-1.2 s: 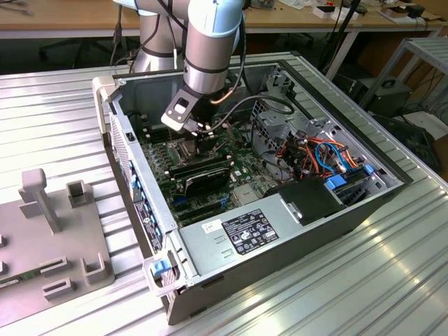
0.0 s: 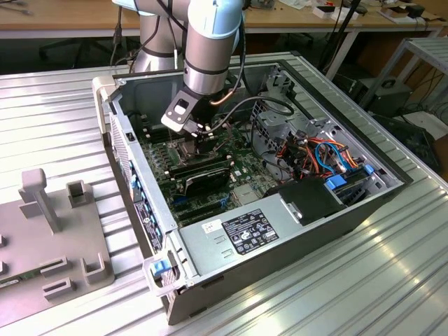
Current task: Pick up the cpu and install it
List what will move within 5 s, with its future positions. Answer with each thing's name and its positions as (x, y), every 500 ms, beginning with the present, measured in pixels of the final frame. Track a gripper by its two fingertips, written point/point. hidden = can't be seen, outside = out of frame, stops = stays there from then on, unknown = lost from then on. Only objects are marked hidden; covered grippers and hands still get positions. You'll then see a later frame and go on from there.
gripper: (199, 155)/(191, 141) (199, 155)/(191, 141) (199, 155)/(191, 141) (198, 155)/(191, 141) (198, 155)/(191, 141) (199, 156)/(190, 140) (199, 156)/(190, 139) (200, 153)/(190, 137) (200, 149)/(191, 133) (201, 145)/(191, 129) (202, 139)/(192, 123)

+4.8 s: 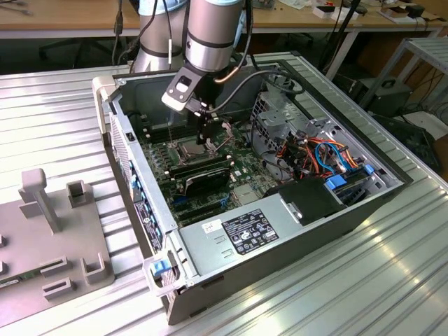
gripper: (202, 142)/(192, 125) (203, 136)/(193, 119) (204, 132)/(194, 115) (204, 132)/(194, 115) (204, 132)/(194, 115) (204, 131)/(194, 116) (201, 128)/(197, 121) (199, 124)/(198, 124) stops

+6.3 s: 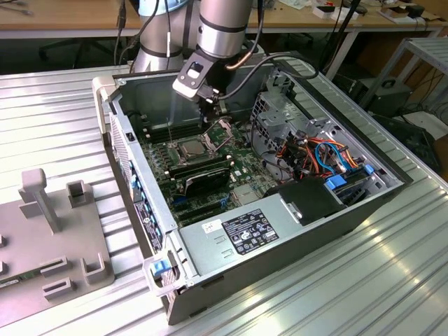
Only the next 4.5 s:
gripper: (204, 126)/(204, 126) (210, 125)/(209, 125) (214, 124)/(214, 124) (217, 123)/(217, 123) (220, 123)/(220, 122) (223, 122)/(223, 122) (230, 121)/(230, 120) (236, 120)/(236, 119) stops

